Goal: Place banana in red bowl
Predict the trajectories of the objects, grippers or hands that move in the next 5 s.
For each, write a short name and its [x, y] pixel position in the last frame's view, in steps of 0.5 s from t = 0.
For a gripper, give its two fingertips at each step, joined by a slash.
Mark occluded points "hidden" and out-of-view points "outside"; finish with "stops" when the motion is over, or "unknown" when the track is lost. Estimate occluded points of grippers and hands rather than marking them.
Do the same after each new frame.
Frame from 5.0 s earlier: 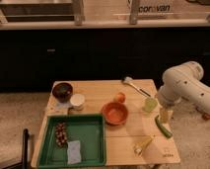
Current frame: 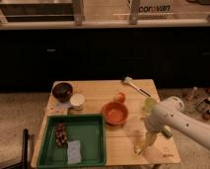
robot's right gripper: [147, 142]/[141, 118] [145, 144]/[140, 121] [144, 144]/[140, 121] [144, 145]/[140, 122] [143, 145]/[140, 122] [143, 145]/[140, 122] [143, 145]/[140, 122] [143, 145]/[140, 122] [144, 146]/[141, 123] [146, 148]/[141, 125] [145, 144]/[142, 131]

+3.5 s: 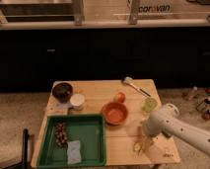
yellow banana: [143, 144] [143, 143] [143, 143] [143, 142] [141, 139] [138, 135] [136, 132] [133, 129] [131, 125] [128, 122] [126, 119]
robot's right gripper: [143, 145]/[140, 122] [144, 146]/[141, 123] [146, 148]/[141, 125] [145, 144]/[142, 131] [144, 138]/[144, 137] [145, 138]/[144, 137] [145, 132]/[145, 131] [139, 126]/[139, 124] [135, 122]/[135, 121] [129, 118]/[129, 117] [124, 115]/[123, 114]

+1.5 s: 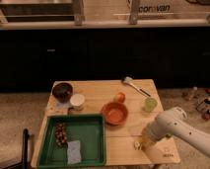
yellow banana: [143, 142] [141, 139] [138, 135] [136, 132] [133, 129] [131, 125] [128, 122] [126, 119] [123, 115] [121, 112] [118, 108]
robot's right gripper: [145, 144]/[142, 131] [144, 138]/[144, 137] [145, 138]/[144, 137] [145, 132]/[145, 131] [139, 126]/[139, 124] [135, 122]/[135, 121] [129, 118]/[129, 117] [124, 115]/[123, 114] [120, 112]/[120, 111] [120, 109]/[119, 108] [119, 107]/[119, 106]

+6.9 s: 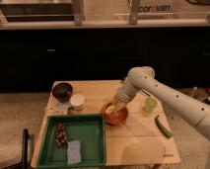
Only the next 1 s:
yellow banana: [115, 106] [115, 110] [115, 111]
robot's right gripper: [118, 111]/[111, 99] [118, 113]/[106, 95] [119, 113]/[108, 96]

